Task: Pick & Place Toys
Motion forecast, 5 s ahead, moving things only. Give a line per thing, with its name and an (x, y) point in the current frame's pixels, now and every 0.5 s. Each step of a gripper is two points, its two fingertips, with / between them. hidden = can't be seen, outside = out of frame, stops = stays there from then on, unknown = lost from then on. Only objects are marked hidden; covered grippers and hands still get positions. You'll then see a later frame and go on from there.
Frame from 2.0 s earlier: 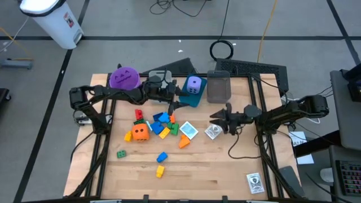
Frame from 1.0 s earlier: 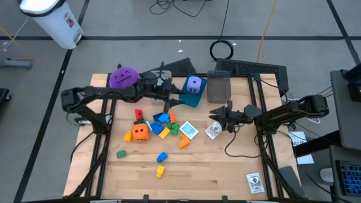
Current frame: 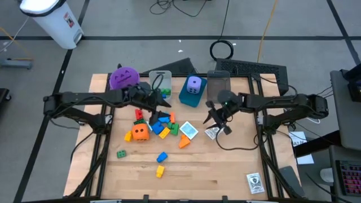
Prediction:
white patterned card deck: (214, 131) (214, 131) (214, 131) (214, 131) (214, 131) (214, 131) (214, 131) (214, 131) (212, 125) (209, 107) (211, 85)
robot's left gripper: (172, 107)/(171, 115) (177, 107)/(177, 115) (178, 106)/(178, 114) (177, 107)/(177, 115) (177, 107)/(177, 115) (177, 107)/(177, 116) (177, 107)/(177, 116) (177, 107)/(177, 116) (177, 107)/(177, 116) (177, 104)/(177, 113) (176, 96)/(177, 105)
robot's right gripper: (206, 128)/(203, 124) (210, 128)/(206, 122) (213, 123)/(208, 112) (214, 130)/(207, 118) (217, 136)/(209, 125) (216, 136)/(208, 126) (217, 137)/(209, 127) (217, 136)/(210, 128) (214, 129)/(207, 120) (209, 113)/(206, 103) (211, 83)/(216, 73)

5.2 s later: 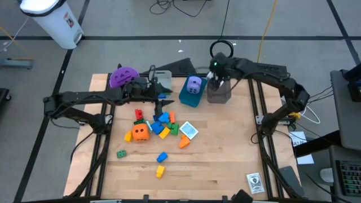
white patterned card deck: (213, 76) (217, 75) (216, 79) (216, 84) (216, 85) stops
robot's left gripper: (174, 91)/(175, 100) (171, 89)/(173, 97) (171, 89)/(173, 97) (171, 89)/(173, 97) (171, 89)/(173, 97) (171, 89)/(173, 97) (171, 88)/(173, 96) (173, 83)/(175, 92) (179, 79)/(181, 88) (188, 81)/(191, 90) (179, 88)/(180, 97)
robot's right gripper: (213, 81)/(220, 73) (213, 78)/(222, 73) (213, 82)/(221, 77) (213, 86)/(220, 81) (212, 89)/(219, 83) (212, 88)/(220, 82) (210, 81)/(218, 74) (193, 101)/(195, 90) (202, 116)/(204, 104) (204, 116)/(206, 104) (200, 114)/(202, 102)

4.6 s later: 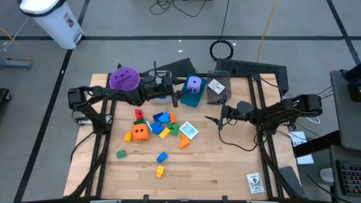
red toy block: (139, 114) (139, 114) (139, 114) (139, 114) (139, 114) (139, 114) (138, 115) (138, 115) (138, 115) (137, 114) (141, 104)
robot's left gripper: (188, 81)/(190, 89) (174, 91)/(175, 100) (146, 98)/(152, 103) (135, 107)/(143, 108) (135, 112)/(144, 112) (131, 115)/(140, 116) (131, 115)/(140, 115) (132, 115)/(140, 117) (134, 115)/(139, 117) (134, 114)/(137, 115) (138, 109)/(141, 110)
robot's right gripper: (204, 116)/(206, 104) (198, 113)/(200, 102) stops

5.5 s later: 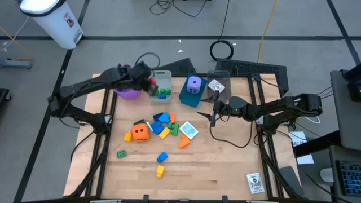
red toy block: (151, 82) (161, 77) (161, 81) stops
robot's left gripper: (148, 83)/(151, 84) (156, 74)/(158, 76) (156, 76)/(158, 78) (156, 77)/(157, 79) (156, 76)/(158, 79) (156, 76)/(158, 78) (156, 76)/(158, 79) (157, 76)/(158, 78) (155, 75)/(159, 81) (147, 79)/(152, 85) (139, 89)/(144, 95)

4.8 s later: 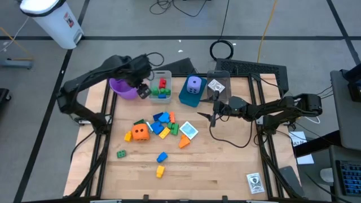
robot's left gripper: (140, 85)/(145, 91) (145, 98)/(150, 105) (158, 115)/(161, 123) (153, 112)/(158, 118) (155, 109)/(158, 116) (156, 112)/(159, 119) (157, 112)/(160, 118) (157, 112)/(160, 118) (157, 114)/(160, 120) (161, 110)/(161, 112) (166, 90)/(167, 94)

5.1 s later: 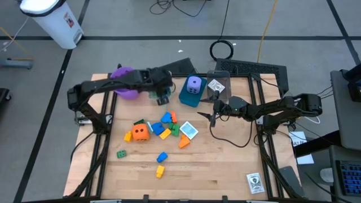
robot's left gripper: (166, 85)/(167, 89) (159, 72)/(160, 76) (158, 78)/(160, 81) (157, 77)/(159, 80) (157, 75)/(160, 81) (159, 70)/(163, 76) (158, 65)/(161, 72) (171, 84)/(172, 90) (171, 96)/(173, 104) (171, 94)/(173, 102) (170, 104)/(171, 113)

